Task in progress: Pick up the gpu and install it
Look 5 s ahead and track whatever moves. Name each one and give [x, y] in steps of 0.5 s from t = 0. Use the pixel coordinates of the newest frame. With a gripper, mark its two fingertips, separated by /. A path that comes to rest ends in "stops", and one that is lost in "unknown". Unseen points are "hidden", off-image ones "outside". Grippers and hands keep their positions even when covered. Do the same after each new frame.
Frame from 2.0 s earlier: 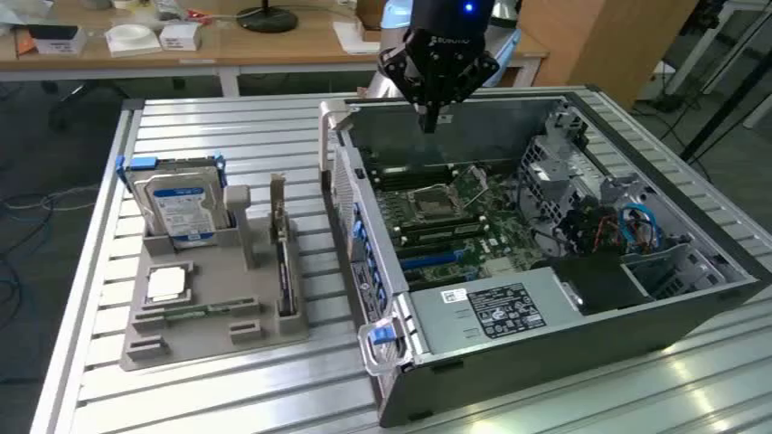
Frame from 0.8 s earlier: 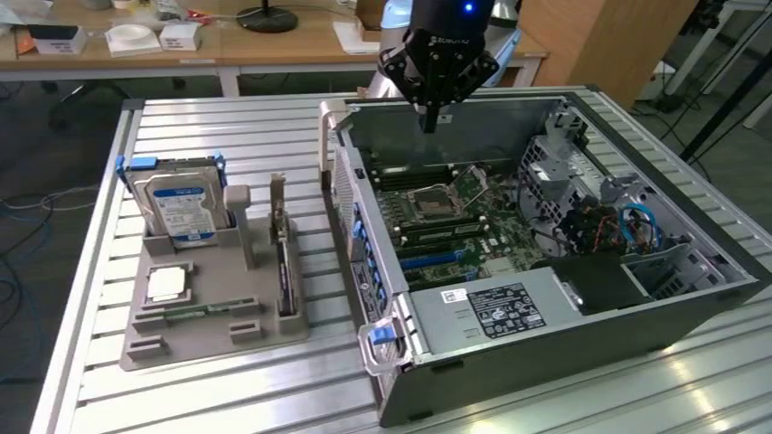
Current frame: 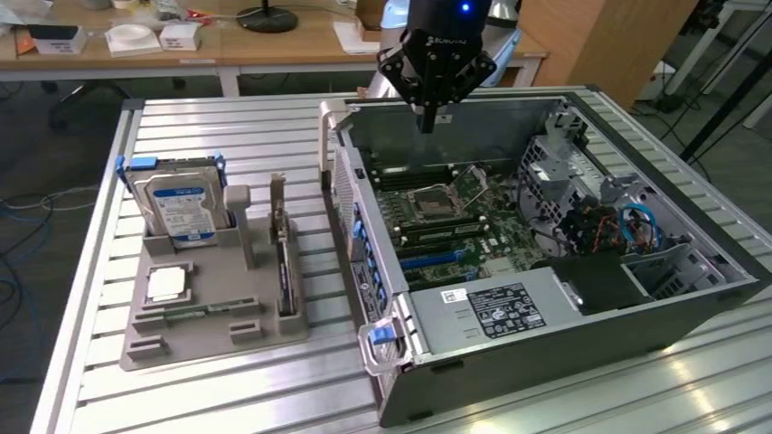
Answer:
gripper: [423, 129]/[422, 129] [420, 129]/[420, 129] [418, 130]/[417, 130] [416, 130]/[415, 130] [413, 130]/[413, 130] [412, 131]/[411, 131] [410, 131]/[410, 131] [409, 131]/[408, 131] [407, 131]/[407, 131] stops

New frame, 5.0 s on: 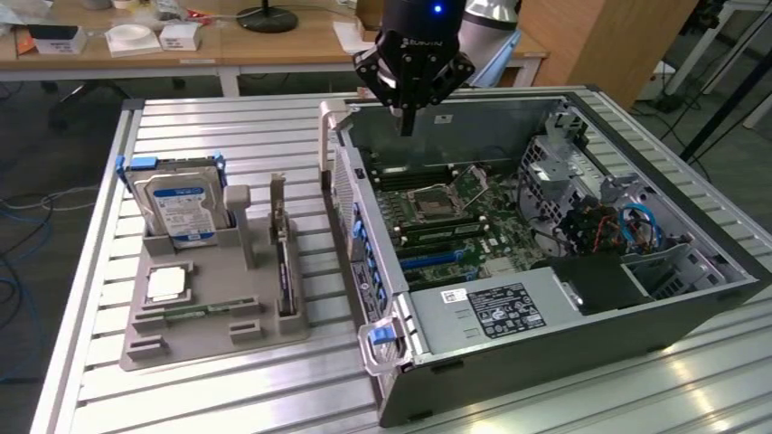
gripper: [403, 132]/[402, 132] [400, 132]/[400, 132] [398, 132]/[397, 132] [395, 133]/[395, 133] [393, 133]/[392, 133] [390, 133]/[390, 133] [388, 134]/[387, 134] [385, 134]/[385, 134] [383, 135]/[382, 135] stops

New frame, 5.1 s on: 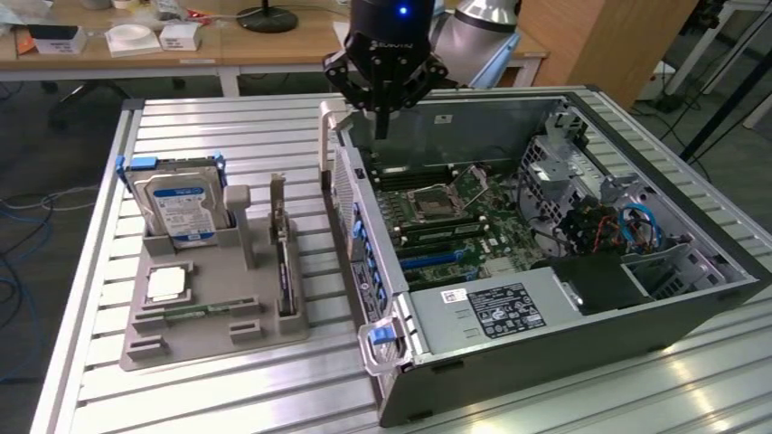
gripper: [378, 135]/[377, 135] [376, 136]/[375, 136] [374, 136]/[373, 136] [372, 136]/[371, 136] [370, 136]/[370, 136] [361, 137]/[361, 137] [346, 139]/[346, 139] [328, 141]/[328, 141] [312, 142]/[311, 142] [296, 144]/[296, 144] [279, 146]/[278, 146]

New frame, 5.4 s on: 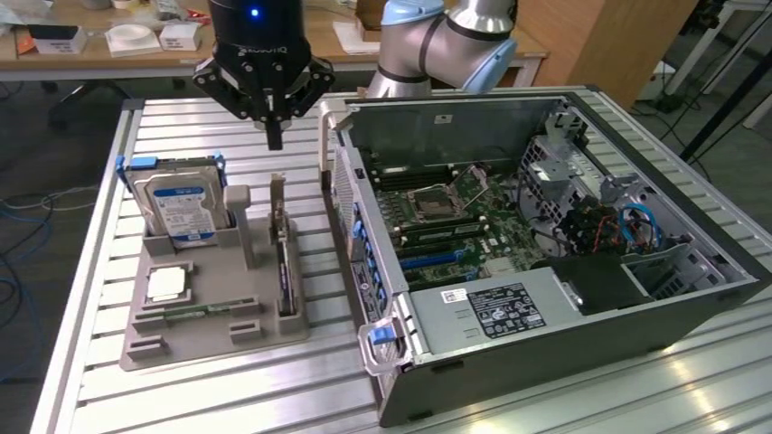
gripper: [275, 146]/[275, 146] [281, 146]/[269, 147] [287, 146]/[263, 147] [287, 146]/[263, 147] [287, 146]/[263, 147] [288, 147]/[263, 148] [289, 161]/[265, 162] [292, 180]/[267, 181] [292, 187]/[267, 188] [292, 194]/[267, 196] [295, 203]/[265, 205]

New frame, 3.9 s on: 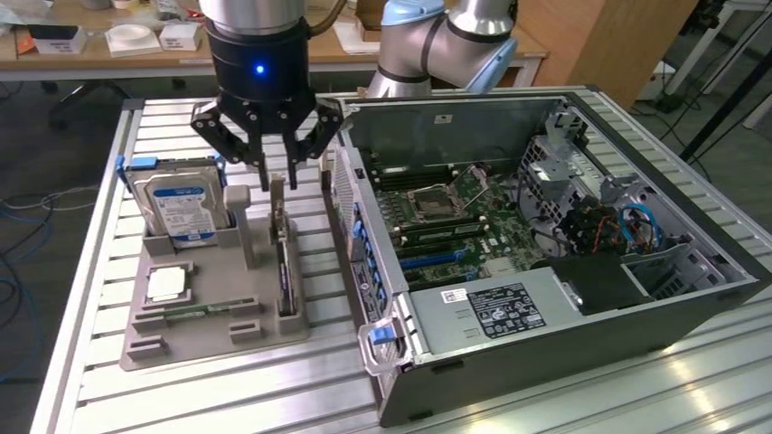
gripper: [292, 185]/[267, 187] [292, 192]/[267, 194] [293, 202]/[268, 204] [294, 207]/[263, 210] [293, 213]/[263, 216] [295, 219]/[264, 221] [298, 224]/[268, 226] [298, 230]/[269, 232] [298, 236]/[270, 238] [297, 242]/[269, 245] [297, 248]/[269, 251]

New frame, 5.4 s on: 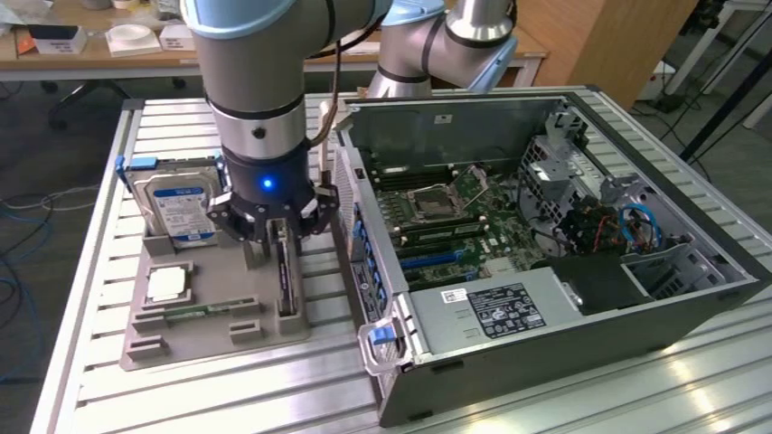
graphics card: [282, 250] [282, 250] [282, 250] [282, 250] [283, 250] [283, 250] [283, 250] [283, 250] [283, 248] [282, 241] [280, 229]

